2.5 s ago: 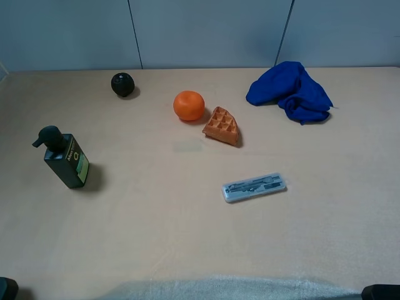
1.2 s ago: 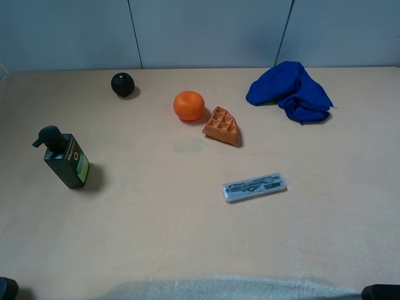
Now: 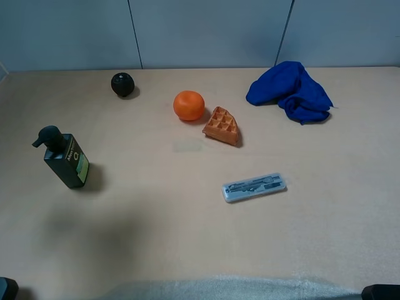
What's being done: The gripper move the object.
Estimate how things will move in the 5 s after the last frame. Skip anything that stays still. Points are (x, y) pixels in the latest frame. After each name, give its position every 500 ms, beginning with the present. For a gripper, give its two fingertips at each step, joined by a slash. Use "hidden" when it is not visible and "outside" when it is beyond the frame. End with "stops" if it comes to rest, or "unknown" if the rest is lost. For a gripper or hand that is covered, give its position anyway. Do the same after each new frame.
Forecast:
dark glossy round fruit: (123, 84) (123, 84) (123, 84) (123, 84) (123, 84) (123, 84) (123, 84) (124, 85) (126, 86) (125, 82) (121, 69)
black robot gripper: outside outside (65, 64)/(112, 62) (80, 65)/(125, 67) (91, 70)/(132, 74) (101, 74)/(140, 80) (108, 84)/(143, 90) (114, 89)/(140, 93) (116, 90)/(137, 93) (115, 87)/(136, 90) (110, 74)/(133, 77)

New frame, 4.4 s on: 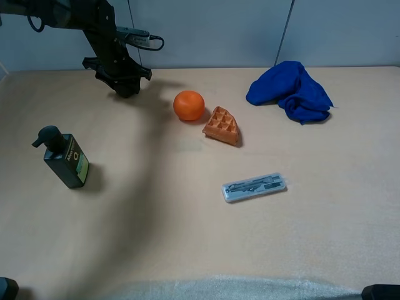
dark glossy round fruit: (126, 86) (122, 73) (118, 60) (122, 50) (130, 37) (121, 55) (122, 99) (122, 137) (121, 151) (123, 160) (122, 165)
black robot gripper: (116, 90)/(137, 93) (111, 78)/(134, 81) (106, 66)/(131, 68) (108, 55)/(137, 59) (116, 43)/(147, 49) (109, 65)/(139, 69) (109, 103)/(139, 112) (109, 137)/(138, 150) (111, 151)/(135, 165) (116, 159)/(135, 175) (115, 164)/(132, 181)

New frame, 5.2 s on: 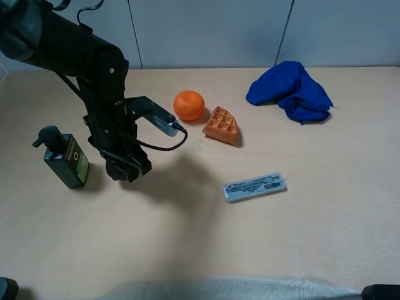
dark glossy round fruit: (121, 166) (119, 165) (115, 169) stops
black robot gripper: (114, 165)/(130, 182) (112, 164)/(128, 181) (107, 160)/(130, 184) (103, 157)/(132, 186) (103, 139)/(136, 169) (100, 113)/(136, 143) (82, 85)/(125, 117) (51, 55)/(104, 84) (0, 69)/(56, 98) outside outside

